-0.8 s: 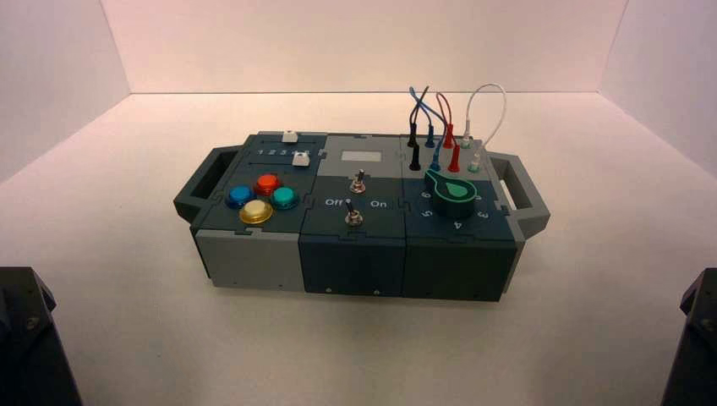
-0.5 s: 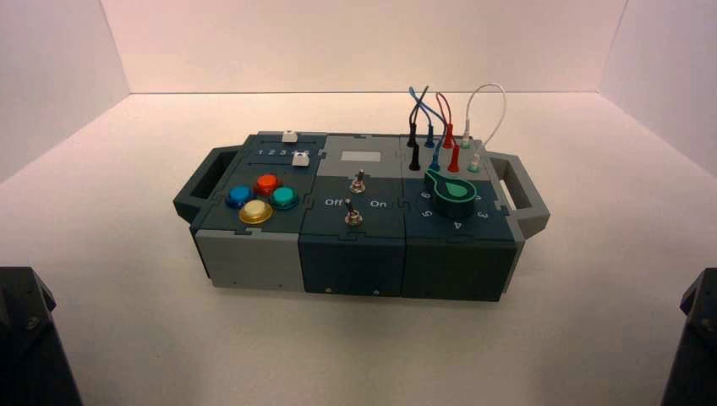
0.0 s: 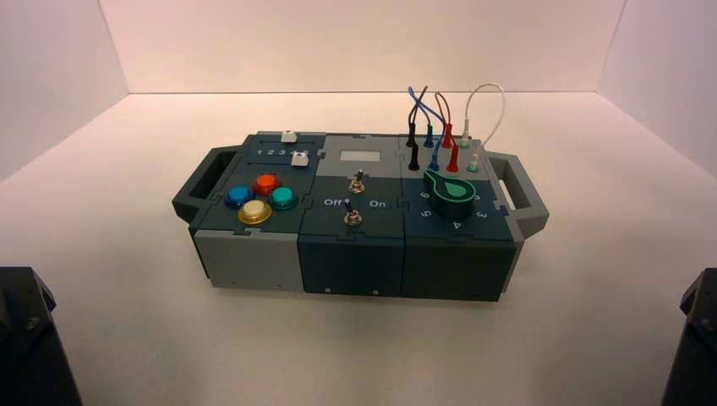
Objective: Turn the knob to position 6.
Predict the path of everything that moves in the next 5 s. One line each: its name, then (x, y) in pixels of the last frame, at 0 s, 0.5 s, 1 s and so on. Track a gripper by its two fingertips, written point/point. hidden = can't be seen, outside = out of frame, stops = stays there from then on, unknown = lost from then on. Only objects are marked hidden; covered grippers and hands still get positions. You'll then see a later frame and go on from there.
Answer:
robot's left gripper: outside outside (142, 23)/(142, 23) (173, 50)/(173, 50) stops
robot's right gripper: outside (553, 66)/(553, 66) (510, 107)/(510, 107) (469, 150)/(469, 150) (457, 152)/(457, 152) (449, 163)/(450, 163) (441, 171)/(441, 171) (439, 173)/(439, 173) (433, 175)/(433, 175) (437, 173)/(437, 173) (464, 160)/(464, 160)

